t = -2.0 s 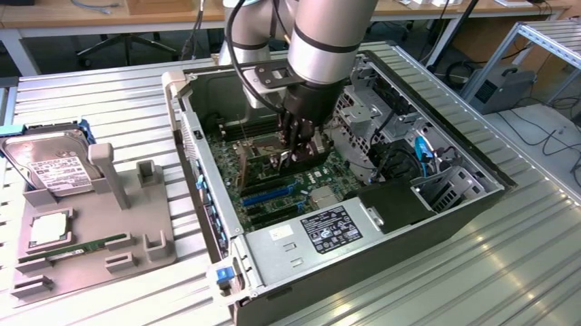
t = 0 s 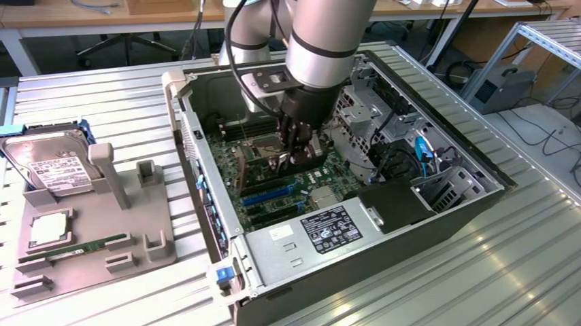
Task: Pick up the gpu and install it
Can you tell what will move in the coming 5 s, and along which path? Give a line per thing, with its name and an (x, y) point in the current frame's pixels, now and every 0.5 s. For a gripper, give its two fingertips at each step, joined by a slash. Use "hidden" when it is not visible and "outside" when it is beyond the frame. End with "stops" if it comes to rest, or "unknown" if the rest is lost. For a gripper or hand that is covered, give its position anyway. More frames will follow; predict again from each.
black graphics card: (282, 165) (281, 166) (280, 166) (279, 167) (279, 168) (279, 169) (278, 170) (277, 171) stops
gripper: (286, 157)/(290, 165) (285, 158)/(289, 166) (283, 159)/(287, 167) (282, 159)/(286, 167) (281, 159)/(285, 167) (282, 160)/(285, 168) (282, 162)/(286, 170) (280, 162)/(284, 170) (279, 163)/(282, 171) stops

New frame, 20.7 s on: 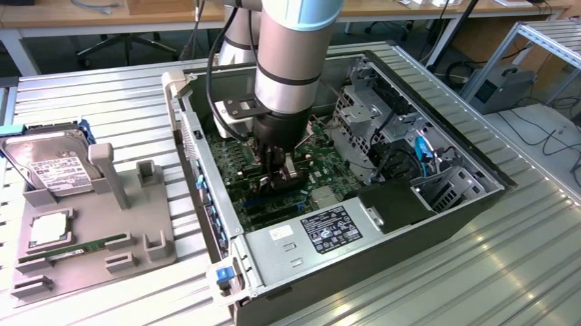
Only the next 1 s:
gripper: (266, 176)/(273, 190) (266, 167)/(273, 181) (266, 161)/(273, 174)

